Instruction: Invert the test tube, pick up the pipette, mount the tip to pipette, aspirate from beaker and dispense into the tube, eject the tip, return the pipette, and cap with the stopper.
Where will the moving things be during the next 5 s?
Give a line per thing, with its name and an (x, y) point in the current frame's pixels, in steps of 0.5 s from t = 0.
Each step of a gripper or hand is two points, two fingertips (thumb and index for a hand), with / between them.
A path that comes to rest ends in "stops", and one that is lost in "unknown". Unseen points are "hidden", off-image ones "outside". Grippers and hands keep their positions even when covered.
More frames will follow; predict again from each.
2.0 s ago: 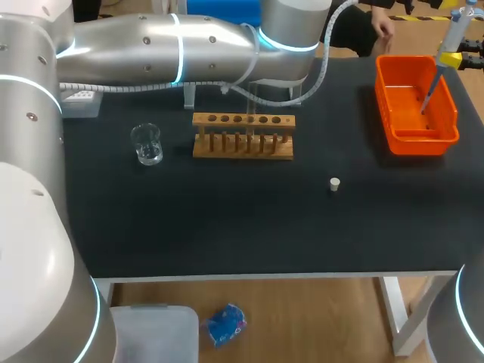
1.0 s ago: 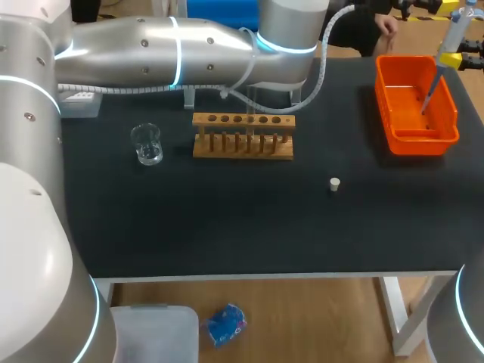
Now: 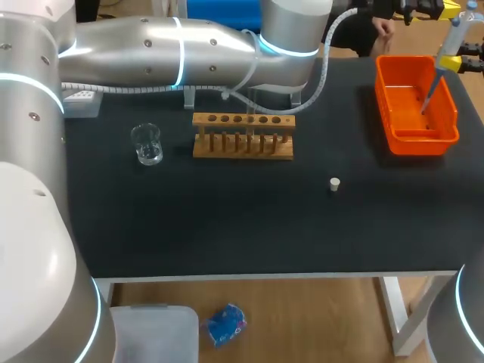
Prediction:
blue pipette tip: (426, 105) (426, 106) (434, 155) (442, 205) stops
human hand on the right: (383, 34)/(389, 33) (382, 36)/(387, 36) (382, 36)/(388, 36) (382, 36)/(388, 36) (383, 42)/(390, 43) (384, 48)/(392, 51) (370, 21)/(377, 30) (386, 48)/(393, 51) outside outside outside
robot's left gripper: (461, 9)/(461, 9) (459, 11)/(459, 11) (459, 16)/(459, 16) (459, 7)/(459, 7) outside outside outside outside/(461, 12) (434, 6)/(447, 32) (428, 13)/(442, 39) (424, 18)/(436, 45)

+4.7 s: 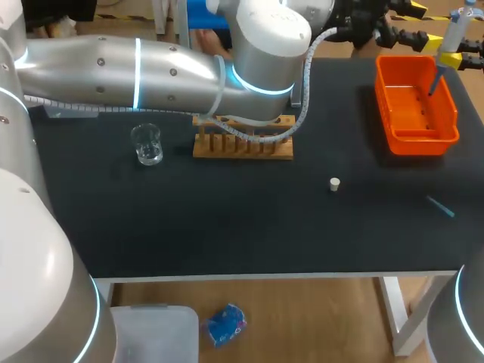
grey and blue pipette: (452, 42) (452, 42) (452, 42) (452, 42) (452, 42) (458, 47) (453, 67) (428, 83) (399, 91) (371, 92) (353, 87)
human hand on the left: (213, 38)/(207, 48) outside outside outside (232, 30)/(226, 34) (231, 30)/(226, 35) (231, 30)/(225, 35) (239, 31)/(233, 36) (237, 31)/(231, 37) stops
human hand on the right: outside (386, 36)/(393, 40) (386, 37)/(393, 41) (383, 38)/(391, 42) (382, 35)/(390, 38) (381, 33)/(389, 35) (380, 35)/(388, 36) (369, 37)/(377, 41) (371, 36)/(377, 43) stops
robot's left gripper: (428, 13)/(442, 39) (411, 22)/(421, 50) (380, 43)/(390, 73) (364, 57)/(372, 87) (353, 64)/(363, 94) stops
robot's right gripper: (437, 55)/(436, 48) (437, 55)/(436, 48) (437, 55)/(436, 48) (437, 55)/(436, 48) (437, 55)/(436, 48) (443, 56)/(442, 49) (438, 82)/(436, 74) (412, 97)/(409, 88) (384, 109)/(381, 100) (356, 108)/(353, 100) (338, 105)/(336, 96)

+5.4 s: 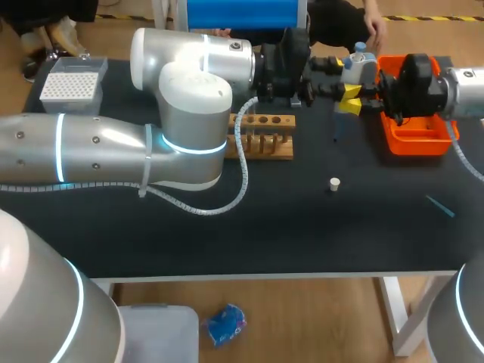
grey and blue pipette: (350, 85) (349, 85) (347, 85) (337, 91) (323, 99) (315, 103) (300, 103) (270, 101) (251, 98) (244, 95) (237, 91)
human hand on the left: (231, 31)/(225, 36) (228, 31)/(223, 36) (226, 31)/(220, 36) (222, 30)/(216, 35) (221, 30)/(214, 34) (222, 32)/(214, 39) (224, 35)/(213, 47) (226, 36)/(215, 50) outside outside outside
robot's left gripper: (355, 71)/(361, 88) (356, 76)/(359, 84) (356, 76)/(359, 84) (345, 80)/(349, 88) (326, 92)/(331, 101) (324, 94)/(328, 102) (310, 93)/(315, 101) (272, 93)/(278, 101) (250, 83)/(257, 90) (249, 83)/(256, 90) (244, 81)/(251, 88)
robot's right gripper: (336, 103)/(334, 95) (339, 109)/(333, 88) (345, 115)/(336, 84) (345, 115)/(336, 84) (345, 115)/(336, 84) (345, 115)/(336, 84) (348, 115)/(339, 84) (374, 139)/(368, 110) (381, 156)/(376, 126) (381, 158)/(377, 127) (384, 164)/(384, 135)

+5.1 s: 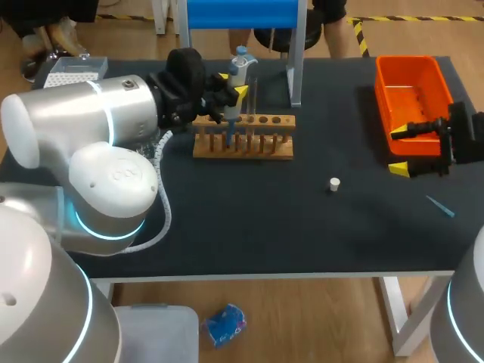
grey and blue pipette: (236, 91) (210, 82) (209, 76) (179, 63) (149, 49) (131, 40) (133, 36) (137, 31) (154, 22) (165, 20) (176, 19)
robot's left gripper: (238, 80)/(246, 87) (212, 71)/(220, 78) (209, 65)/(218, 71) (188, 60)/(197, 65) (149, 36)/(159, 42) (128, 32)/(136, 38) (129, 29)/(137, 34) (138, 18)/(146, 23) (155, 9)/(163, 14) (167, 3)/(174, 8) (178, 3)/(186, 6)
robot's right gripper: (386, 167)/(387, 139) (389, 181)/(390, 153) stops

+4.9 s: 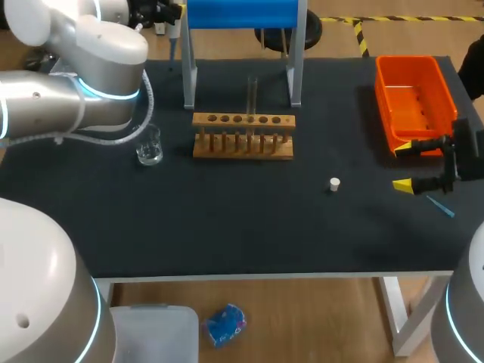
grey and blue pipette: (174, 19) (183, 20) (190, 21) hidden hidden hidden hidden hidden hidden hidden hidden
robot's left gripper: (176, 3)/(183, 7) (182, 5)/(191, 8) (191, 4)/(200, 6) (196, 6)/(204, 8) (194, 9)/(203, 11) (196, 8)/(205, 9) (197, 13)/(206, 15) (197, 16)/(206, 17) (194, 19)/(208, 20) (184, 14)/(217, 17) (180, 8)/(213, 13)

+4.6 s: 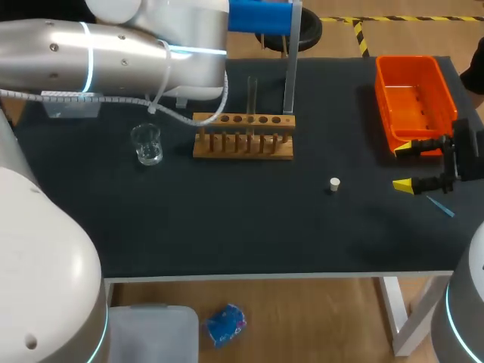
robot's left gripper: (183, 12)/(216, 16) (181, 5)/(214, 11) outside/(216, 7) outside/(208, 22) (178, 3)/(192, 30) (192, 12)/(203, 40) (195, 45)/(209, 72) (196, 54)/(210, 82) stops
robot's right gripper: (390, 184)/(391, 156) (390, 184)/(391, 156) (390, 184)/(391, 156) (390, 184)/(391, 156) (390, 184)/(391, 156) (390, 184)/(391, 156) (390, 184)/(391, 156) (390, 184)/(391, 156) (385, 180)/(386, 151) (360, 178)/(364, 151) (347, 181)/(351, 159)

